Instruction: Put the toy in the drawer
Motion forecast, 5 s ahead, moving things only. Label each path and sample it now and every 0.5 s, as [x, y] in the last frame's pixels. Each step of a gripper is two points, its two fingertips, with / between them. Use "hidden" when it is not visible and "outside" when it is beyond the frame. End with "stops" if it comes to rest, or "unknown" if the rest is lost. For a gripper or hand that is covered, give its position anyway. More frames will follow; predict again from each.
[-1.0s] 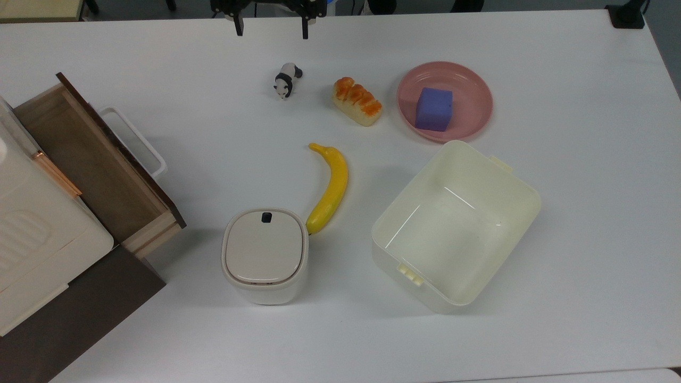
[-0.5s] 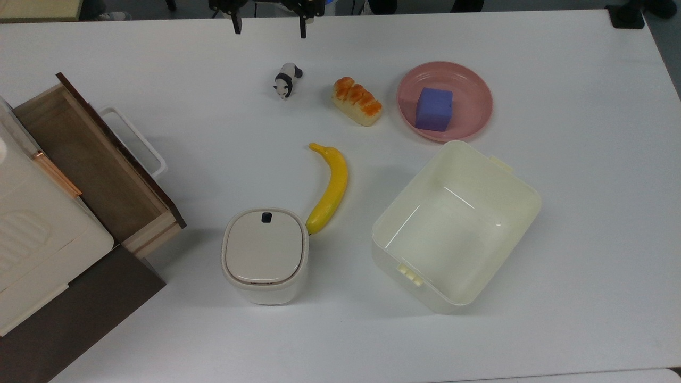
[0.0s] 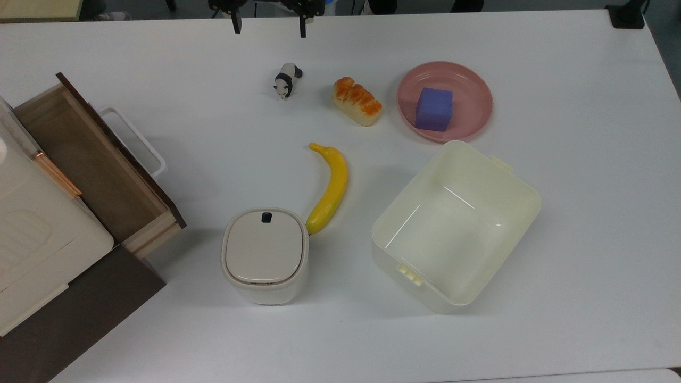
black and white toy panda: [287, 81] [287, 81] [287, 81] [287, 81] [287, 81] [287, 81] [281, 80] [255, 80] [209, 76] [177, 78] [140, 91]
black robot gripper: [237, 33]/[303, 37] [211, 30]/[276, 38] [217, 42]/[275, 50] [232, 54]/[285, 62] [246, 65]/[293, 72] [257, 72]/[298, 78] [269, 77]/[290, 81] [242, 77]/[264, 81] [195, 75]/[218, 78] [161, 78]/[187, 80] [123, 92]/[151, 93]

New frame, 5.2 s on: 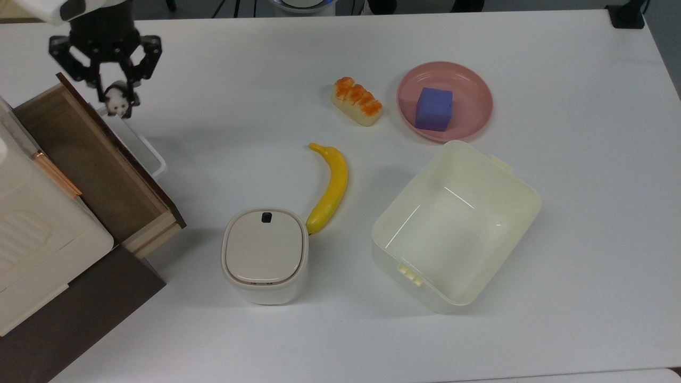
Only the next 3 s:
black and white toy panda: [120, 99] [94, 120] hidden hidden hidden hidden hidden
black robot gripper: [103, 101]/[131, 101] [77, 124]/[108, 121] [65, 139]/[113, 134] [87, 142]/[153, 139] [164, 128]/[233, 128] [225, 89]/[290, 93] [229, 81]/[294, 88]

